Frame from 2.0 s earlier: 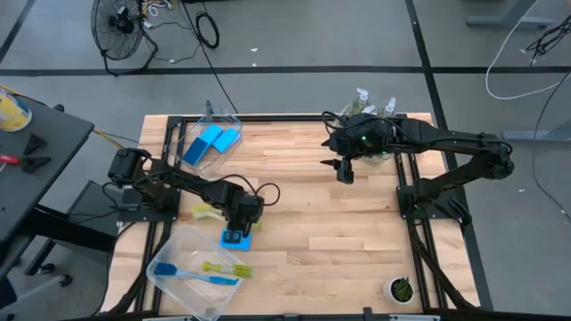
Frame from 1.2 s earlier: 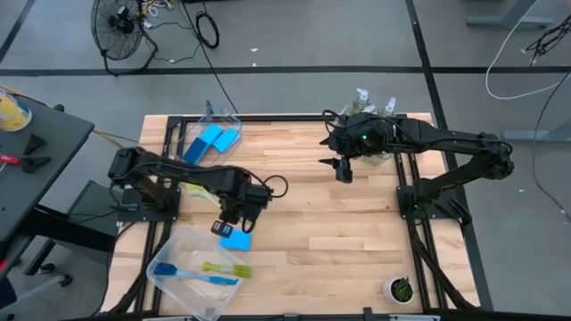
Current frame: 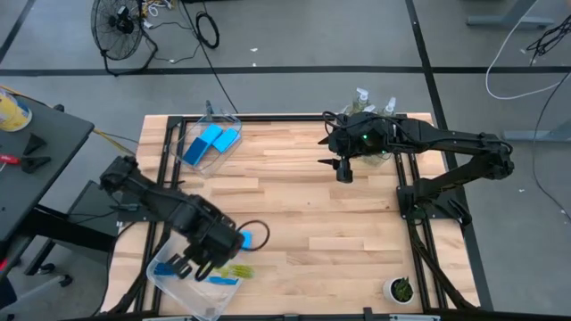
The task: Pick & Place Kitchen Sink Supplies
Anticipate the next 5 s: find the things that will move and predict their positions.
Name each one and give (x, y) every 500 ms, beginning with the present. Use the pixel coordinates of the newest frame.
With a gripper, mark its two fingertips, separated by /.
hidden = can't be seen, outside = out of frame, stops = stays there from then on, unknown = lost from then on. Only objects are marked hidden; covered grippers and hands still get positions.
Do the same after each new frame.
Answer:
long green dish brush: (198, 243) (190, 251) (191, 254) (199, 265) (203, 270) stops
robot's left gripper: (208, 255)/(204, 259) (189, 273)/(183, 277) (196, 276)/(190, 279) (198, 280)/(191, 285) (198, 262)/(188, 271) (220, 220)/(210, 234) (224, 202)/(217, 213) (230, 192)/(226, 202) (241, 207)/(237, 217) (253, 228)/(246, 237) (252, 232)/(245, 241)

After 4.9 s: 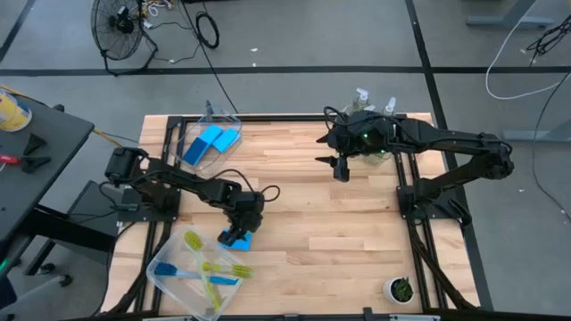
blue sponge: (236, 239) (235, 239) (234, 239) (234, 232) (229, 210) (217, 174) (204, 139) (206, 137) stops
robot's left gripper: (252, 232)/(246, 241) (248, 232)/(243, 240) (243, 237)/(243, 238) (247, 233)/(247, 233) (246, 205)/(246, 205) (231, 156)/(231, 156) (209, 127)/(209, 127) (200, 126)/(201, 128) (202, 126)/(209, 136) (234, 139)/(239, 146) (250, 148)/(250, 148)
robot's right gripper: (316, 158)/(317, 142) (316, 158)/(318, 142) (316, 158)/(317, 142) (316, 158)/(317, 142) (315, 158)/(317, 141) (315, 154)/(317, 137) (315, 154)/(317, 137) (315, 150)/(319, 134) (315, 150)/(319, 134) (309, 154)/(312, 138) (298, 151)/(301, 136)

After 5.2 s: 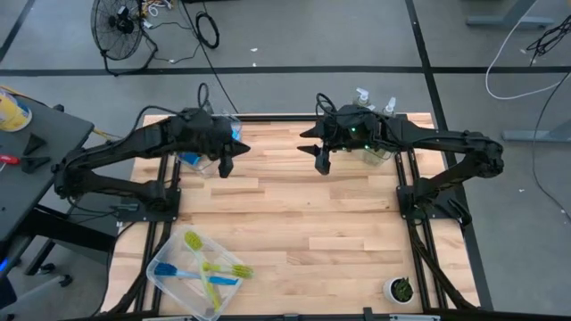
robot's left gripper: (250, 149)/(250, 149) (243, 143)/(243, 143) (232, 136)/(232, 136) stops
robot's right gripper: (298, 148)/(300, 136) (297, 141)/(297, 140) (292, 139)/(292, 139) (305, 133)/(305, 133) (307, 130)/(307, 130) (303, 129)/(303, 129) (313, 163)/(313, 162) (337, 178)/(337, 177) (348, 182)/(348, 182) (352, 201)/(352, 201) (358, 199)/(358, 199)

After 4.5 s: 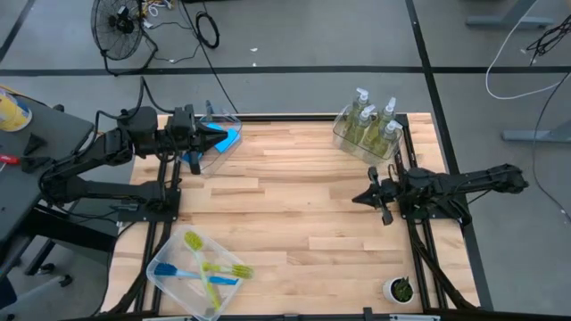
robot's left gripper: (228, 133)/(229, 135) (228, 133)/(229, 135) (228, 133)/(229, 135) (229, 133)/(229, 135) (229, 133)/(229, 135) (219, 140)/(219, 142) (206, 151)/(205, 153) (209, 171)/(209, 173) (209, 177)/(209, 179) (218, 178)/(218, 180) (223, 181)/(223, 183)

